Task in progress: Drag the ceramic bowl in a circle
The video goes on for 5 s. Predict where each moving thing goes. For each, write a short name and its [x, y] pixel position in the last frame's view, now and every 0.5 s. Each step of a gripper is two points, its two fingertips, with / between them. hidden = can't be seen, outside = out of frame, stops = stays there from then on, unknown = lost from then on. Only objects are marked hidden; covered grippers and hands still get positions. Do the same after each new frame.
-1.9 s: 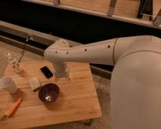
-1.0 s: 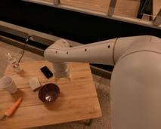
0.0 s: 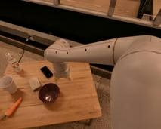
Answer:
dark purple ceramic bowl: [49, 93] [49, 93] [49, 93] [49, 93] [49, 93] [49, 93] [49, 93] [49, 93] [49, 93] [48, 94] [48, 97]
robot's right gripper: [57, 84]/[72, 83] [57, 84]/[72, 83] [56, 83]/[72, 81] [51, 84]/[67, 81] [51, 88]/[66, 84] [50, 95]/[64, 91] [52, 98]/[65, 93] [53, 94]/[66, 90] [57, 93]/[62, 92] [58, 92]/[59, 92] [58, 93]/[59, 93]

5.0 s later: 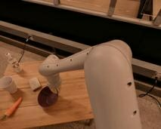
dark purple ceramic bowl: [48, 97] [50, 102] [60, 102] [69, 101] [75, 93] [78, 80] hidden [57, 72] [49, 75] [43, 84] [40, 95]
black smartphone: hidden hidden hidden [47, 72] [47, 72] [47, 72] [47, 72] [46, 72] hidden hidden [44, 71]
beige rectangular sponge: [35, 84] [35, 84] [35, 84] [35, 84] [35, 84] [35, 84] [35, 84] [35, 84] [35, 84] [33, 85] [31, 86]
robot's right gripper: [58, 93]/[59, 93] [58, 97]/[59, 97] [63, 101]/[64, 101] [75, 100]/[76, 99] [85, 92]/[86, 92] [86, 77]/[87, 76] [79, 67]/[80, 67] [69, 68]/[69, 67] [55, 71]/[56, 71] [49, 81]/[50, 81] [49, 92]/[50, 91]

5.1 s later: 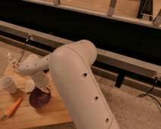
dark purple ceramic bowl: [40, 97] [47, 110] [56, 117] [67, 106] [78, 95] [76, 86] [76, 79] hidden hidden hidden hidden
robot's right gripper: [50, 93]/[51, 93] [54, 102]/[55, 102] [63, 108]/[64, 107] [75, 105]/[76, 104] [86, 92]/[87, 92] [85, 83]/[86, 83] [82, 76]/[83, 76] [73, 68]/[74, 68] [68, 67]/[68, 67] [58, 72]/[59, 71] [50, 78]/[51, 78]

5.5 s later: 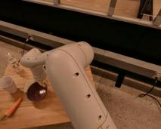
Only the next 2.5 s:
dark purple ceramic bowl: [37, 92] [40, 105] [52, 115] [62, 112] [72, 105] [78, 99]
robot's right gripper: [46, 88]/[47, 87] [48, 98]/[49, 97] [58, 106]/[59, 106] [67, 107]/[68, 107] [82, 102]/[83, 101] [88, 91]/[89, 91]

